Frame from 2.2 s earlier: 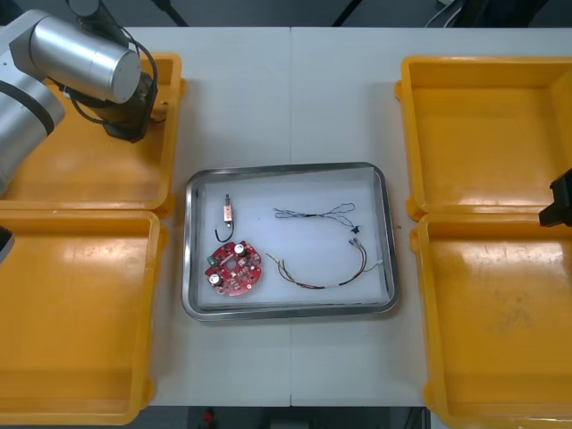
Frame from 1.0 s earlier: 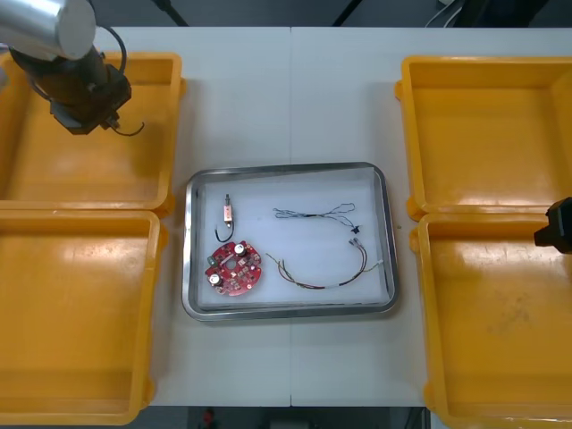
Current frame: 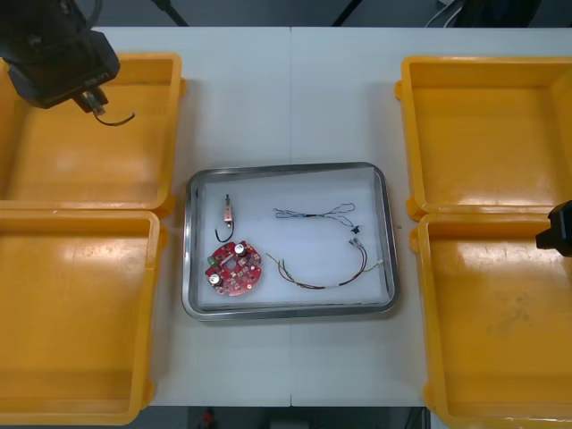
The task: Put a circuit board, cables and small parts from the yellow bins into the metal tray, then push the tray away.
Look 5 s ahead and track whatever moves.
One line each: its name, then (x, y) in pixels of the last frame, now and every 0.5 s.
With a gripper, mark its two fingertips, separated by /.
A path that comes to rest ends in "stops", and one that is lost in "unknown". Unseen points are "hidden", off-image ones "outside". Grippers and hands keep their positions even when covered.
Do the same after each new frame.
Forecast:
small silver motor with black wire: (100, 109) (181, 139) (218, 191) (249, 206) (250, 214) stops
left gripper: (88, 112)/(106, 102) (172, 143)/(187, 131) (209, 192)/(221, 183) (240, 206)/(251, 198) (242, 214)/(252, 206) (241, 215)/(254, 206) (239, 217)/(255, 205) (214, 198)/(235, 184) (161, 162)/(193, 151) (79, 139)/(121, 133) (12, 167)/(37, 167)

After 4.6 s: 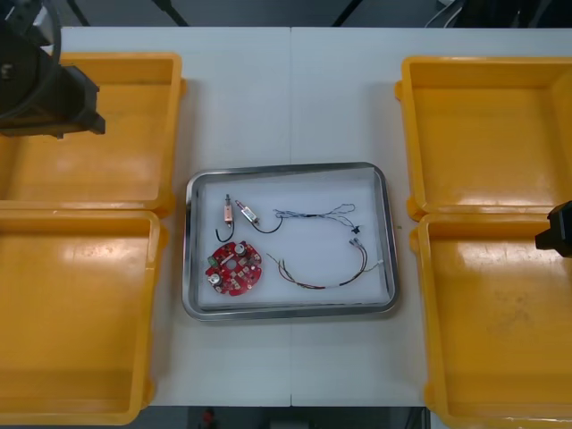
small silver motor with black wire: (252, 217) (252, 217) (252, 217) (252, 217) (252, 217) (252, 217) (252, 217) (252, 217) (252, 218) (258, 213) (265, 203)
metal tray: (290, 240) (290, 240) (290, 240) (290, 240) (290, 240) (290, 240) (290, 240) (290, 240) (290, 241) (293, 240) (297, 231)
round red circuit board: (234, 268) (234, 268) (234, 268) (234, 268) (234, 268) (234, 268) (234, 268) (234, 268) (234, 269) (237, 262) (240, 251)
small motor with hooked black wire: (227, 217) (227, 217) (227, 217) (227, 217) (227, 217) (227, 217) (227, 217) (227, 217) (227, 218) (233, 212) (240, 201)
thin twisted dark cable: (323, 215) (323, 215) (323, 215) (323, 215) (323, 215) (323, 215) (323, 215) (323, 215) (323, 217) (328, 217) (333, 210)
left gripper: (59, 138)/(100, 133) (0, 174)/(21, 175) (0, 209)/(3, 213) (0, 229)/(1, 234) (0, 231)/(4, 235) stops
right gripper: (537, 246)/(565, 256) (537, 246)/(565, 256) (525, 256)/(554, 265) (446, 253)/(472, 261) (378, 259)/(401, 271) (317, 285)/(344, 294) (291, 308)/(318, 311) (292, 305)/(302, 319) (297, 309)/(298, 318) (298, 310)/(298, 316) (299, 301)/(299, 307)

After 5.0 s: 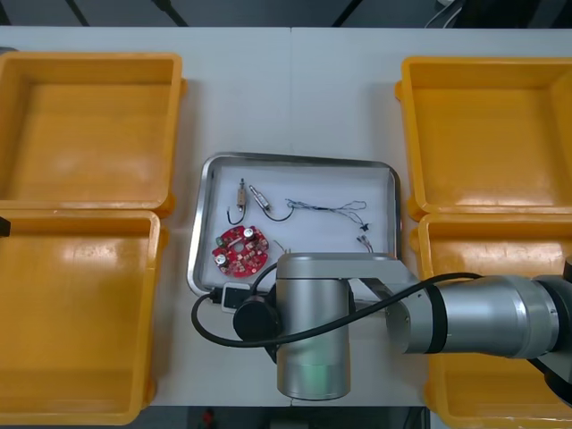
small silver motor with black wire: (265, 203) (273, 168) (267, 139) (266, 106) (270, 77) (269, 69) (267, 65) stops
metal tray: (297, 231) (304, 191) (296, 159) (296, 124) (298, 93) (296, 85) (294, 83) stops
round red circuit board: (240, 251) (249, 212) (244, 181) (246, 146) (250, 114) (248, 105) (246, 101) stops
small motor with hooked black wire: (240, 201) (248, 165) (243, 136) (243, 104) (247, 75) (247, 67) (245, 64) stops
thin twisted dark cable: (333, 210) (340, 174) (331, 143) (329, 109) (331, 81) (330, 74) (328, 71) stops
curved multicolored cable: (331, 264) (337, 223) (329, 189) (327, 151) (330, 121) (329, 113) (326, 110) stops
right gripper: (299, 301)/(299, 307) (307, 258)/(307, 264) (301, 223)/(301, 228) (300, 182)/(300, 187) (303, 148)/(303, 153) (301, 138)/(300, 146) (297, 133)/(296, 145) (293, 140)/(292, 156) (297, 170)/(315, 180) (377, 169)/(398, 181) (448, 191)/(469, 203)

